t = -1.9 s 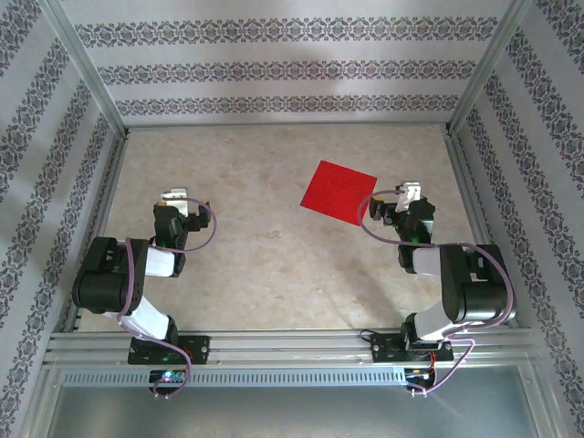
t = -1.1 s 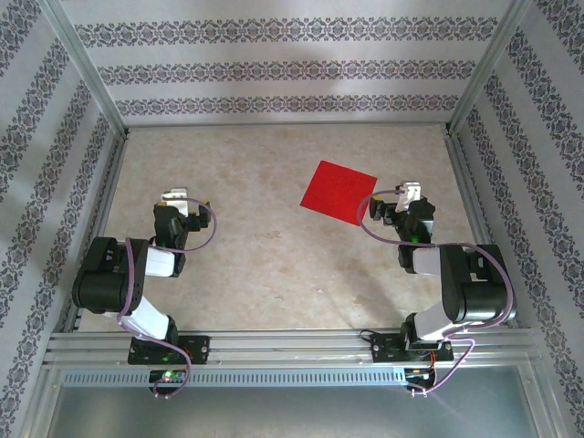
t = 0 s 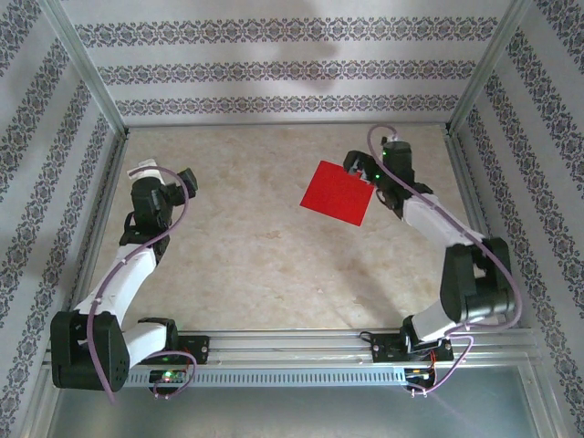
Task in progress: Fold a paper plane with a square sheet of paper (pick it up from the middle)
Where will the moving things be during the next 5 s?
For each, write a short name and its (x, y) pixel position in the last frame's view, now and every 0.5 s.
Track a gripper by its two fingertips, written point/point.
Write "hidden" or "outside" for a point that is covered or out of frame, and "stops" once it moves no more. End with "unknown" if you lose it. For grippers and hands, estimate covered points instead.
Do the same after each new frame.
red paper sheet: (339, 193) (339, 193) (332, 198) (297, 228) (283, 240) (283, 240) (283, 240) (283, 240) (284, 240) (283, 239) (296, 235)
robot's left gripper: (153, 182)/(185, 172) (180, 195)/(206, 182) (196, 198)/(219, 184) (200, 202)/(223, 187) (213, 204)/(240, 190) (257, 230)/(287, 225) (266, 233)/(293, 232) (267, 239)/(294, 238) (268, 240)/(292, 238) (268, 240)/(289, 239) (286, 237)/(293, 237)
robot's right gripper: (352, 158)/(379, 169) (325, 174)/(346, 187) (319, 180)/(341, 193) (269, 225)/(292, 230) (289, 194)/(312, 201) (354, 191)/(382, 201) (364, 194)/(392, 205) stops

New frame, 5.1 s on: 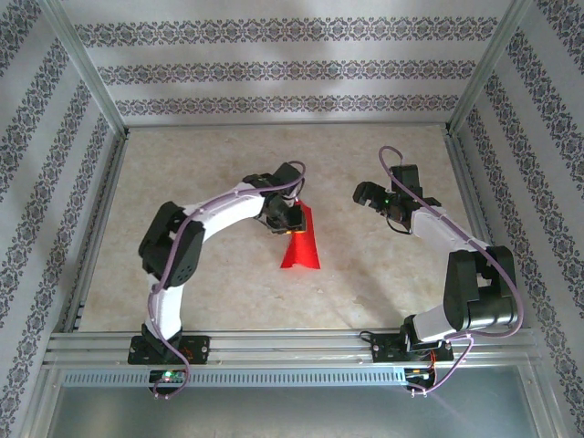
red paper sheet: (299, 235) (299, 231) (298, 229) (296, 231) (295, 230) (293, 230) (291, 232) stops
robot's left gripper: (295, 232)/(301, 231) (295, 224)/(300, 221) (286, 229)/(293, 226) (284, 231)/(291, 228) (267, 230)/(287, 224) (274, 232)/(294, 225) (273, 235)/(283, 232) (273, 235)/(281, 234) stops
robot's right gripper: (360, 194)/(386, 207) (339, 198)/(355, 208) (312, 224)/(319, 228) (307, 234)/(313, 237) (305, 234)/(310, 237) (304, 234)/(309, 237) (312, 220)/(320, 224) (337, 216)/(346, 223) (351, 209)/(363, 218) stops

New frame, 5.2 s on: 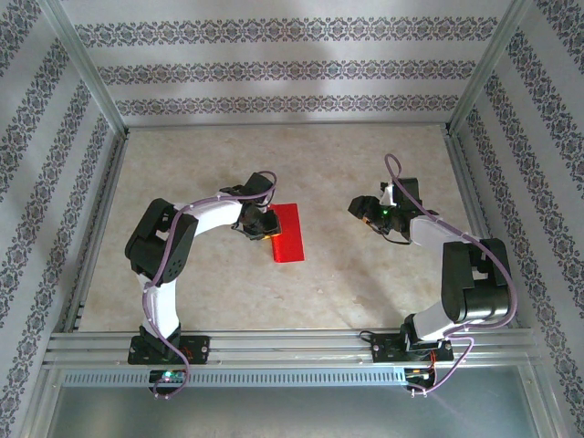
robot's left gripper: (271, 236)/(276, 234) (271, 236)/(277, 234) (271, 236)/(277, 234) (271, 236)/(277, 234) (271, 236)/(277, 234) (271, 236)/(278, 234) (271, 237)/(277, 235) (271, 237)/(277, 236) (271, 237)/(277, 236) (271, 237)/(277, 236) (261, 223)/(272, 220)
robot's right gripper: (350, 209)/(362, 218) (349, 210)/(361, 219) (338, 216)/(350, 224) (306, 224)/(315, 228) (292, 229)/(296, 231) (293, 228)/(297, 230) (313, 212)/(317, 215) (301, 220)/(306, 222) (292, 230)/(295, 232) (295, 236)/(299, 237) (298, 237)/(301, 238)

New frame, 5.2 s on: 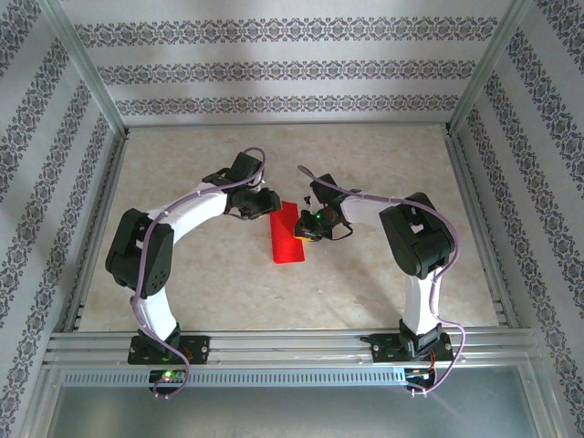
robot's left gripper: (268, 212)/(278, 209) (282, 232)/(287, 230) (275, 238)/(280, 236) (268, 239)/(274, 237) (281, 237)/(286, 235) (274, 250)/(278, 248) (276, 233)/(279, 231) (280, 252)/(283, 251) (273, 261)/(277, 260) (270, 250)/(274, 249) (277, 232)/(280, 230)

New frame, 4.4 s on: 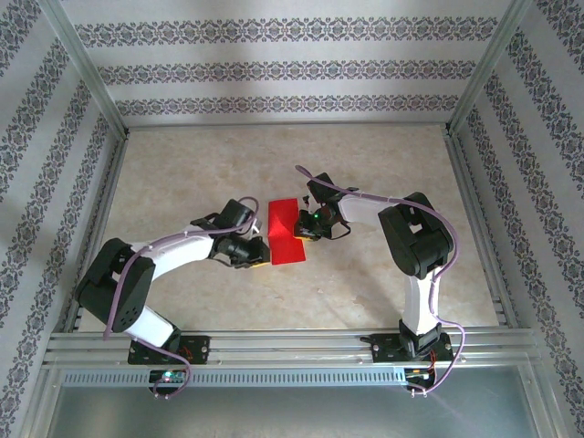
robot's left gripper: (265, 262)/(269, 261) (280, 233)/(283, 232) (271, 229)/(274, 228) (268, 213)/(271, 212) (276, 222)/(279, 221) (266, 216)/(268, 215) (269, 203)/(271, 201) (273, 207)/(276, 206) (259, 205)/(262, 204) (272, 214)/(275, 212) (273, 243)/(276, 242)

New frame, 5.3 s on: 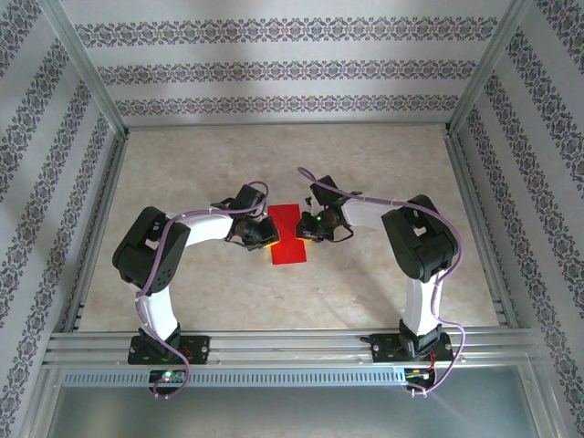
robot's left gripper: (275, 242)/(277, 241) (278, 241)/(279, 240) (278, 241)/(280, 240) (273, 250)/(276, 249) (273, 254)/(276, 253) (285, 233)/(287, 233) (281, 244)/(283, 244) (273, 260)/(274, 260) (278, 237)/(281, 236) (287, 226)/(289, 225) (279, 228)/(281, 227)
robot's right gripper: (300, 238)/(303, 239) (298, 225)/(301, 226) (291, 220)/(293, 221) (293, 220)/(295, 220) (294, 219)/(296, 219) (294, 219)/(296, 219) (295, 221)/(297, 222) (295, 221)/(297, 222) (295, 211)/(299, 213) (317, 210)/(329, 218) (318, 224)/(329, 234)

